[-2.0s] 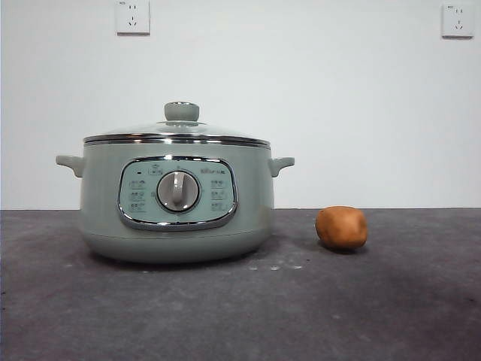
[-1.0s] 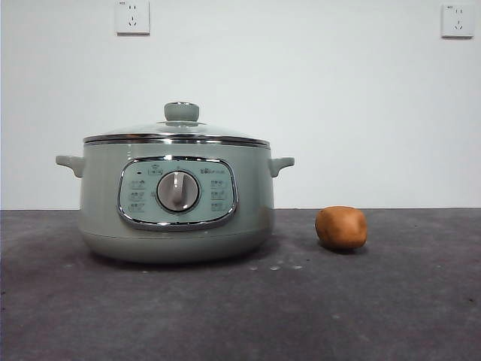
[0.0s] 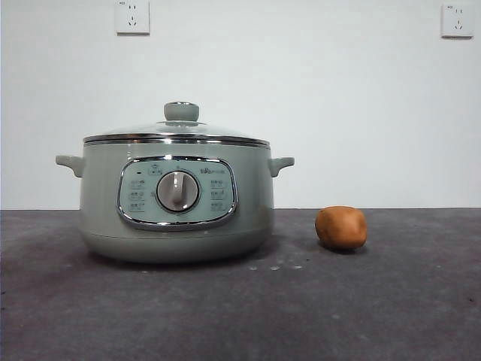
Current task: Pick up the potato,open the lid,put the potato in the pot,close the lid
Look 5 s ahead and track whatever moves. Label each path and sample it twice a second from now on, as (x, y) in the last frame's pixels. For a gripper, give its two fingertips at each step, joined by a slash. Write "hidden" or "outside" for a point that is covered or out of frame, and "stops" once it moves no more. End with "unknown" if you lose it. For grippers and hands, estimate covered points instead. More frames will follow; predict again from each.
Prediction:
orange-brown potato: (341, 227) (341, 227) (341, 227) (341, 227) (344, 209) (357, 136) hidden hidden hidden hidden hidden
glass pot lid with knob: (177, 129) (177, 129) (177, 129) (177, 129) (177, 129) (177, 129) (177, 129) (177, 129) (177, 129) (176, 126) (149, 82)
left gripper: outside outside outside outside outside outside (137, 58)/(183, 36) (158, 115)/(203, 106) (164, 122)/(202, 120) (164, 116)/(201, 115) (138, 64)/(177, 63)
right gripper: outside outside (357, 101)/(416, 131) (312, 190)/(365, 201) (324, 213)/(369, 218) (336, 138)/(382, 140) outside outside outside outside outside

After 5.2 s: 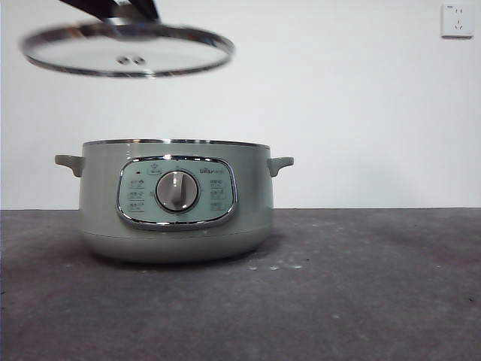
orange-brown potato: hidden (327, 8) (225, 52) hidden hidden hidden hidden hidden hidden hidden hidden
glass pot lid with knob: (128, 45) (18, 0) (0, 0) (0, 0) (0, 0) (0, 0) (49, 22) (136, 78) (171, 115) (175, 121) (176, 123)
left gripper: (116, 23)/(158, 20) outside outside outside outside outside outside (121, 54)/(163, 51) (160, 101)/(196, 98) (165, 111)/(201, 110) (166, 114)/(202, 113)
right gripper: outside (304, 4)/(351, 16) (205, 47)/(245, 62) (165, 169)/(199, 170) (162, 187)/(208, 192) outside outside outside outside outside outside

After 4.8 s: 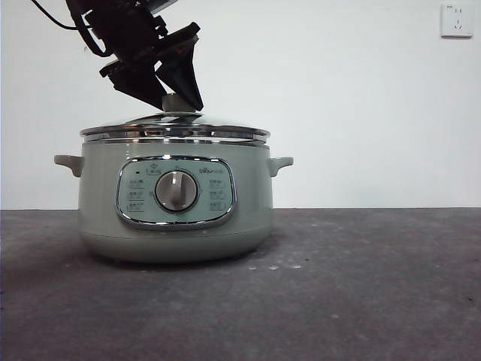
left gripper: (165, 111)/(201, 110) (168, 118)/(203, 117) (167, 119)/(202, 117) (167, 118)/(205, 115) (171, 94)/(205, 85) (137, 25)/(175, 17) outside outside outside outside outside

